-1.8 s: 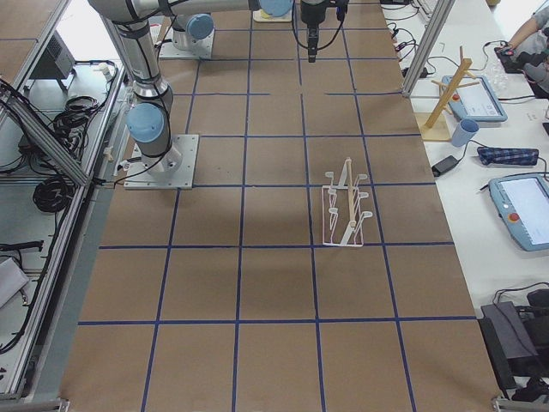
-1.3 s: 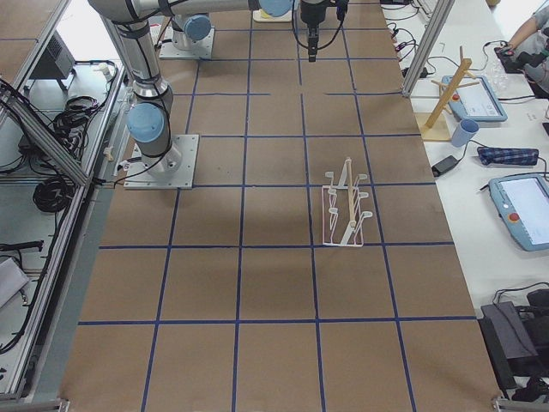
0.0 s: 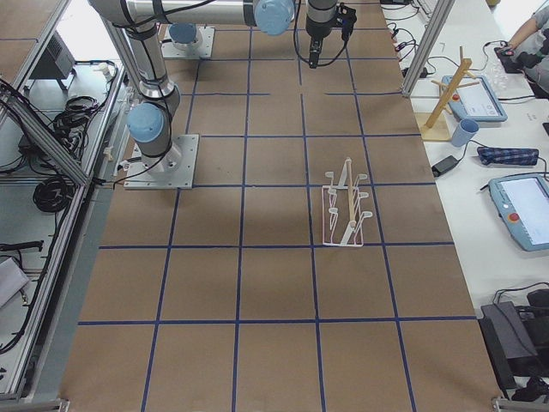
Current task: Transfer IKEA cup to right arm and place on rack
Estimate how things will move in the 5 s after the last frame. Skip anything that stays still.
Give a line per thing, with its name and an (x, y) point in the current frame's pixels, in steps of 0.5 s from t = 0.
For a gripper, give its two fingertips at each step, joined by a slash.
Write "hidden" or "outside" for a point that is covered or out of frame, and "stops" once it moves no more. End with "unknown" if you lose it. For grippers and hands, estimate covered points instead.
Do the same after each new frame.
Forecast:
black robot gripper: (313, 68)/(312, 58) (307, 52)/(307, 43) (301, 37)/(302, 28) (295, 23)/(297, 14) (291, 15)/(292, 4) (291, 14)/(293, 4) (291, 13)/(294, 3) (291, 15)/(294, 4) stops

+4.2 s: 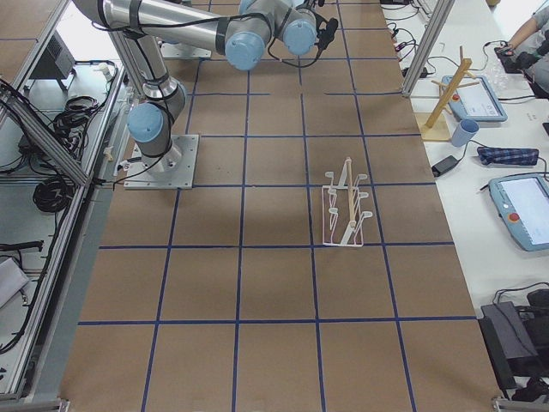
light blue cup: hidden hidden hidden hidden hidden hidden (302, 77) (311, 111) (320, 142) (327, 165) (329, 170)
black robot gripper: (291, 19)/(295, 9) (291, 18)/(295, 9) (291, 17)/(294, 8) (291, 16)/(294, 7) (293, 26)/(295, 17) (298, 53)/(299, 44) (303, 83)/(303, 74) (313, 116)/(312, 107) (323, 146)/(323, 137) (331, 167)/(330, 158) (333, 172)/(332, 163)

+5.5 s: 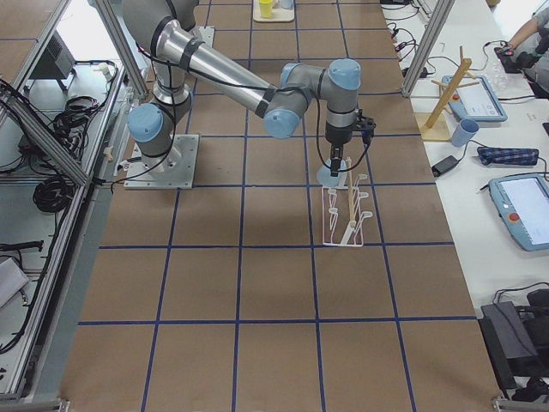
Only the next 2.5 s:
black robot gripper: (335, 176)/(335, 167) (336, 176)/(336, 166) (338, 175)/(337, 164) (331, 157)/(330, 146) (314, 119)/(314, 109) (297, 82)/(297, 72)

